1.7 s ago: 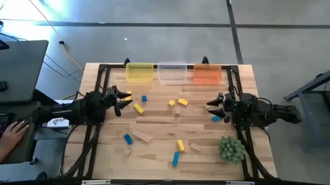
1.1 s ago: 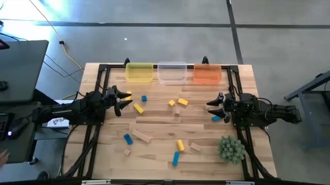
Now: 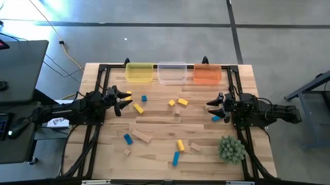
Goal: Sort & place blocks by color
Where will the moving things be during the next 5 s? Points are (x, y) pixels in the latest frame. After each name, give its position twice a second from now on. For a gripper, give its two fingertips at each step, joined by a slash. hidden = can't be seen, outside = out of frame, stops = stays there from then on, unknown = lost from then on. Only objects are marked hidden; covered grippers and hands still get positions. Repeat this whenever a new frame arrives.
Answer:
robot's right gripper: (208, 111)/(206, 105) (208, 111)/(206, 105) (208, 111)/(206, 105) (208, 111)/(206, 105) (207, 106)/(207, 100) (209, 102)/(208, 96) (217, 86)/(219, 80) (213, 90)/(218, 88) (207, 101)/(214, 100) (205, 106)/(213, 104) (204, 106)/(211, 104)

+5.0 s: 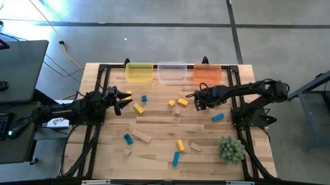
robot's left gripper: (132, 95)/(133, 100) (132, 95)/(133, 100) (132, 95)/(133, 100) (132, 95)/(133, 100) (132, 95)/(133, 100) (132, 95)/(133, 100) (132, 95)/(133, 100) (132, 95)/(133, 99) (129, 87)/(129, 90) (124, 80)/(125, 84) (126, 86)/(129, 91)
robot's right gripper: (204, 106)/(211, 104) (203, 108)/(211, 106) (205, 108)/(208, 107) (198, 103)/(202, 102) (195, 81)/(198, 80) (201, 70)/(205, 68) (201, 76)/(204, 74) (202, 75)/(206, 74) (202, 75)/(207, 73) (198, 64)/(203, 62) (191, 57)/(196, 54)

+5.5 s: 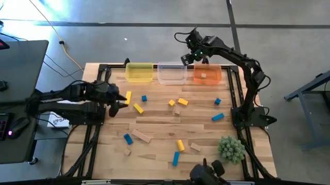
robot's left gripper: (127, 101)/(128, 106) (128, 110)/(127, 116) (128, 120)/(126, 126) (130, 127)/(127, 134) (129, 137)/(124, 143) (130, 137)/(124, 142) (131, 136)/(125, 141) (132, 138)/(126, 143) stops
robot's right gripper: (188, 61)/(193, 59) (181, 69)/(186, 67) (179, 78)/(183, 75) (177, 85)/(181, 80) (176, 87)/(180, 83) stops

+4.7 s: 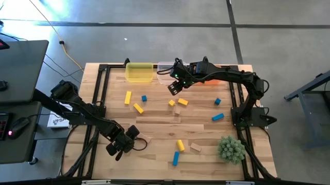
robot's left gripper: (132, 142)/(126, 146) (132, 141)/(127, 146) (133, 141)/(129, 145) (132, 141)/(129, 144) (136, 131)/(134, 135) (142, 102)/(142, 106) (144, 74)/(145, 77) (140, 67)/(142, 70) (139, 67)/(141, 70) (139, 65)/(142, 70) (140, 63)/(143, 69)
robot's right gripper: (175, 87)/(180, 84) (175, 87)/(180, 84) (175, 87)/(180, 84) (175, 88)/(180, 85) (174, 91)/(180, 88) (175, 91)/(180, 87) (176, 87)/(180, 83) (175, 89)/(179, 84) (173, 92)/(178, 88) (172, 106)/(177, 103) (173, 118)/(179, 115)

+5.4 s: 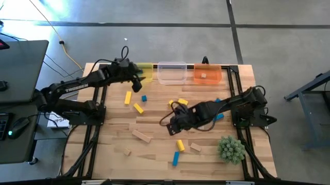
yellow block: (180, 145) (180, 145) (181, 146) (181, 147) (178, 148) (173, 151) (171, 154) (171, 155) hidden hidden hidden
robot's left gripper: (143, 72)/(145, 78) (144, 85)/(146, 92) (144, 86)/(146, 93) (144, 86)/(146, 93) (144, 86)/(146, 93) (144, 86)/(146, 93) (143, 87)/(145, 94) (142, 88)/(144, 95) (141, 92)/(144, 97) (139, 95)/(142, 100) (139, 95)/(142, 99)
robot's right gripper: (174, 128)/(181, 125) (174, 141)/(181, 138) (176, 147)/(183, 144) (178, 146)/(182, 144) (179, 145)/(181, 144) (173, 136)/(173, 135) (168, 142)/(171, 139) (170, 146)/(170, 139) (173, 152)/(169, 147) (173, 154)/(168, 150) (173, 155)/(168, 151)

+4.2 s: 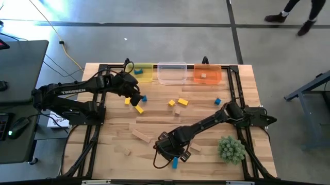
robot's left gripper: (140, 94)/(143, 98) (139, 95)/(142, 100) (139, 95)/(142, 99) (138, 95)/(142, 100) (138, 95)/(142, 100) (138, 93)/(141, 98) (138, 91)/(140, 97) (137, 90)/(141, 95) (136, 88)/(140, 92) stops
robot's right gripper: (174, 153)/(169, 149) (173, 154)/(169, 150) (172, 156)/(167, 152) (172, 157)/(167, 154) (169, 155)/(167, 153) (163, 141)/(162, 137) (160, 111)/(160, 107) (167, 82)/(168, 79) (174, 67)/(175, 64) (173, 72)/(174, 70) (175, 73)/(176, 70)

